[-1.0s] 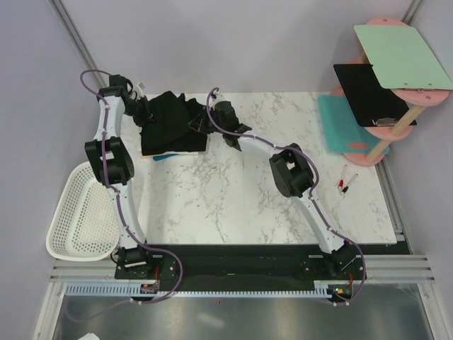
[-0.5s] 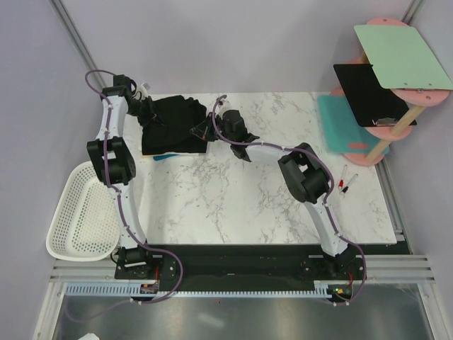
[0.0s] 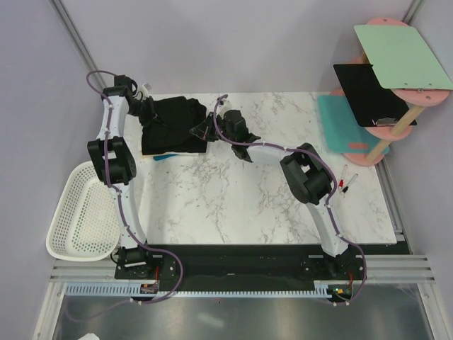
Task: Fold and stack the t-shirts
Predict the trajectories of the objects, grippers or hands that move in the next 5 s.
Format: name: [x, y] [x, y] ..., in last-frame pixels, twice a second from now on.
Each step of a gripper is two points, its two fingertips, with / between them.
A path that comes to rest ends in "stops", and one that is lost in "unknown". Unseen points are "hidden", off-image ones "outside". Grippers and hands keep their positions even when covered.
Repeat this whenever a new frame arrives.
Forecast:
black t-shirt: [174, 126] [174, 126] [174, 126] [174, 126] [174, 126] [174, 126] [174, 126] [174, 126] [174, 126] [160, 127] [140, 127]
folded white and blue t-shirts: [174, 132] [174, 132] [174, 132] [174, 132] [174, 132] [174, 132] [174, 132] [174, 132] [174, 132] [159, 132] [139, 132]
robot's left gripper: [167, 126]/[167, 126] [153, 129]/[162, 123] [127, 113]/[149, 104] [187, 113]/[187, 113] [196, 117]/[196, 117] [195, 113]/[195, 113] [206, 77]/[206, 77] [223, 130]/[223, 130] [214, 133]/[214, 133] [201, 136]/[201, 136] [175, 140]/[175, 140]
robot's right gripper: [192, 131]/[192, 131] [194, 142]/[194, 142] [192, 148]/[206, 150] [207, 134]/[224, 134] [231, 144]/[247, 147] [231, 145]/[248, 148] [237, 149]/[253, 153] [248, 144]/[265, 150] [250, 148]/[267, 154] [252, 151]/[269, 157] [252, 157]/[268, 163]

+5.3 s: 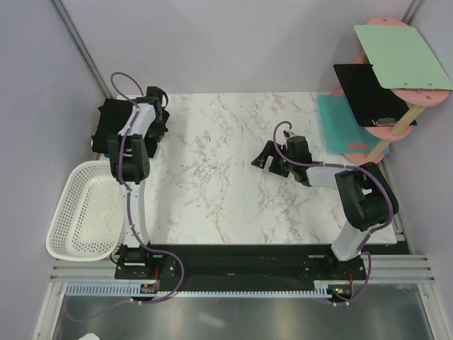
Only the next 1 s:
robot's left gripper: [159, 141]/[159, 141] [159, 133]/[180, 129] [194, 139]/[217, 139]
robot's right gripper: [253, 163]/[268, 169] [258, 162]/[276, 166] [283, 142]/[306, 144]

